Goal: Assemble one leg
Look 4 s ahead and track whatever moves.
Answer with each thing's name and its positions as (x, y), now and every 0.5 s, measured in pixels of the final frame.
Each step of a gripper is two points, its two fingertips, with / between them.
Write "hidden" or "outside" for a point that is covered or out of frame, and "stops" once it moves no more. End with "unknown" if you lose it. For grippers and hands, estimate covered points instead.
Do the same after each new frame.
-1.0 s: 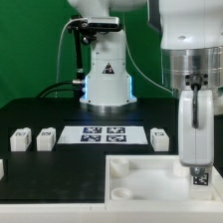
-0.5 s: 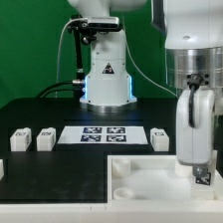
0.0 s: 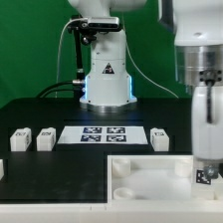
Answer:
gripper: (213, 153)/(213, 173) (203, 147)/(219, 170) (196, 151)/outside (181, 160)/outside (180, 166)/outside (191, 167)/(216, 170) (196, 165)/(213, 172) (206, 166)/(207, 173) (204, 165)/(203, 173)

